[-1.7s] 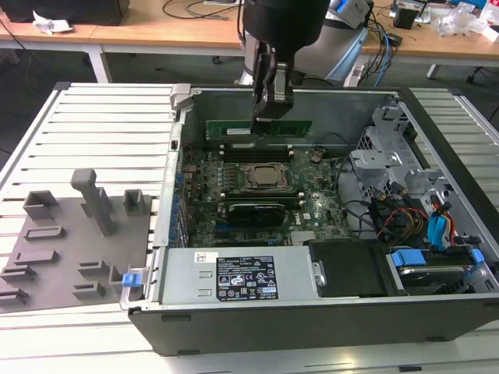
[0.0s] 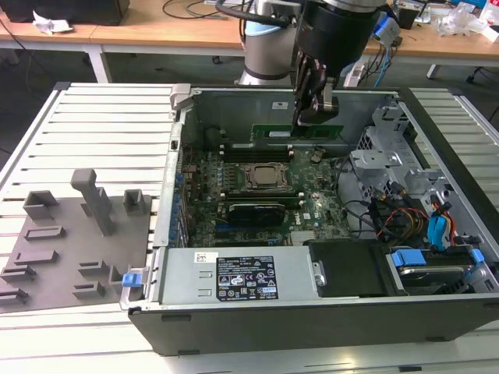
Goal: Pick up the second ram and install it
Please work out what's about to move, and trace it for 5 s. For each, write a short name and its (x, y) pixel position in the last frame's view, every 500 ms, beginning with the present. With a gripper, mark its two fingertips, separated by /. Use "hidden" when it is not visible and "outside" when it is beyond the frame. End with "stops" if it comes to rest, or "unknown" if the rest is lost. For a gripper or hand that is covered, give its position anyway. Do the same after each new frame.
green RAM stick: (297, 132) (296, 139) (294, 145) (293, 151) (293, 151) (293, 151) (292, 155) (290, 159) (289, 164) (286, 166) (283, 168)
robot gripper: (297, 136)/(296, 131) (296, 142)/(295, 137) (294, 148)/(294, 143) (293, 154)/(292, 149) (293, 154)/(292, 149) (293, 154)/(292, 149) (292, 158)/(291, 153) (290, 162)/(290, 157) (289, 166)/(288, 160) (287, 169)/(286, 163) (285, 171)/(284, 165)

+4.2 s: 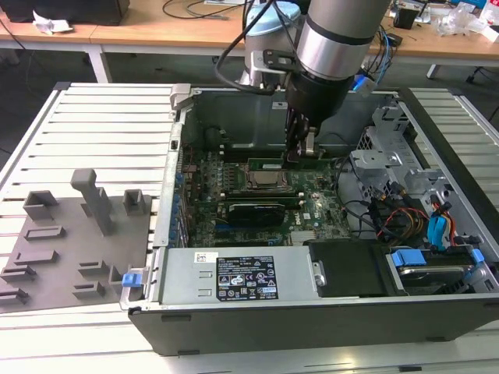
green RAM stick: (288, 165) (285, 167) (282, 169) (278, 171) (276, 170) (275, 170) (274, 172) (272, 174) (270, 177) (267, 180) (265, 184)
robot gripper: (288, 168)/(288, 162) (286, 169)/(285, 164) (284, 171)/(283, 166) (281, 173)/(280, 168) (279, 172)/(278, 167) (278, 172)/(277, 167) (278, 174)/(277, 169) (276, 177)/(275, 171) (274, 179)/(274, 174) (269, 183)/(269, 177) (265, 186)/(265, 181)

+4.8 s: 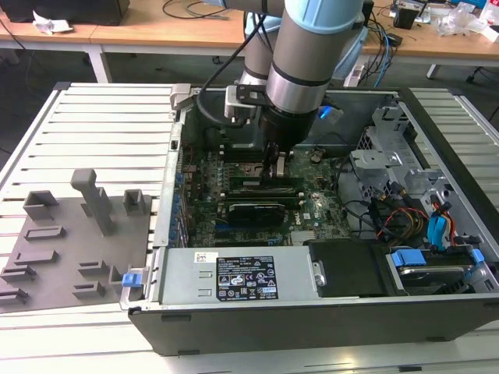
green RAM stick: (266, 182) (265, 186) (264, 189) (264, 190) stops
robot gripper: (266, 185)/(266, 179) (264, 188)/(264, 183) (263, 190)/(263, 185) (263, 192)/(263, 187) stops

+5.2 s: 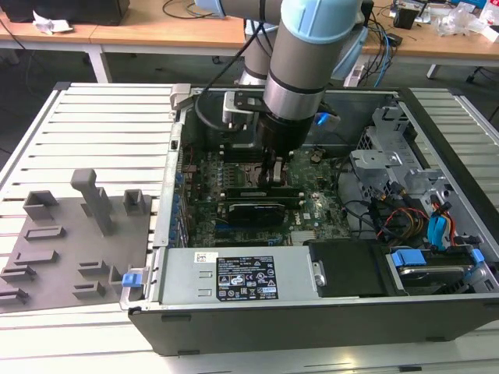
robot gripper: (264, 192)/(264, 180) (265, 181)/(265, 170) (266, 177)/(266, 167) (268, 176)/(268, 168) (270, 176)/(270, 171) (271, 176)/(271, 172) (277, 178)/(277, 175) (287, 182)/(287, 179) (290, 187)/(290, 183) (288, 188)/(288, 185) (282, 188)/(282, 184)

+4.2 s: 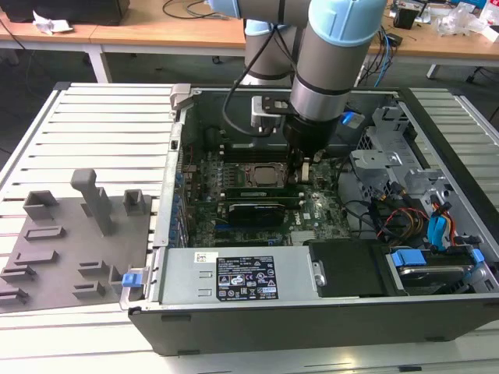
robot gripper: (291, 189)/(291, 185) (285, 188)/(285, 184) (280, 188)/(280, 184) (275, 188)/(275, 184) (268, 188)/(268, 184) (258, 188)/(258, 185) (249, 189)/(249, 185) (244, 188)/(244, 185) (249, 184)/(249, 180) (255, 180)/(255, 176) (258, 178)/(258, 174)

